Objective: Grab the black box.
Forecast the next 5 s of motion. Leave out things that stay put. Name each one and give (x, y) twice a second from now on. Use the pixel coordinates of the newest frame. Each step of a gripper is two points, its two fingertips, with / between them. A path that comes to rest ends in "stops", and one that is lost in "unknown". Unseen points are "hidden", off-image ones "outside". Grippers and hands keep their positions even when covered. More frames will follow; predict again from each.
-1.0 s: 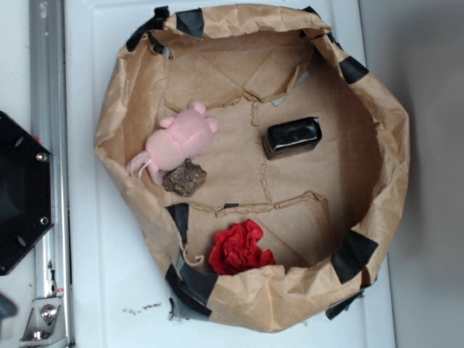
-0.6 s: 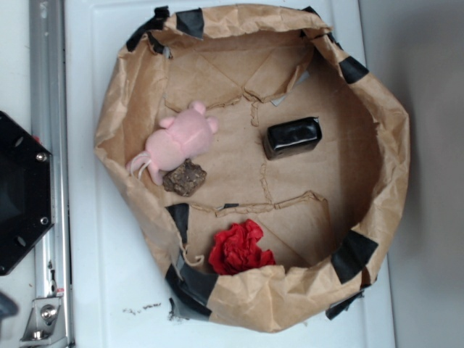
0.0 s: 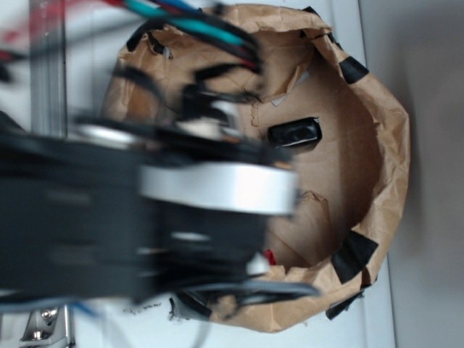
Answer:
black box: (292, 138) hidden hidden hidden hidden (324, 159) (324, 159) hidden hidden hidden (328, 157)
robot gripper: (207, 138)/(203, 243) (288, 91)/(284, 178) (297, 91)/(291, 178) (309, 103)/(298, 181) (337, 98)/(326, 175) (305, 116)/(302, 159) (296, 112)/(294, 159) (297, 123)/(286, 183) (299, 134)/(279, 207) (300, 136)/(281, 204) (301, 134)/(286, 202)

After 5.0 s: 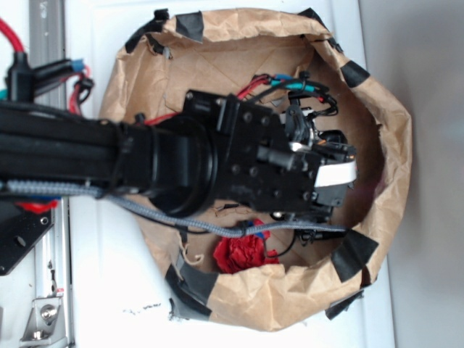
robot gripper: (301, 134)/(286, 202) (291, 140)/(286, 177) (289, 130)/(289, 161) (301, 115)/(306, 159) (291, 94)/(315, 156) (295, 97)/(322, 160) (297, 102)/(326, 165) (313, 123)/(343, 181) (307, 134)/(328, 187) (291, 125)/(300, 173) (275, 116)/(272, 160)

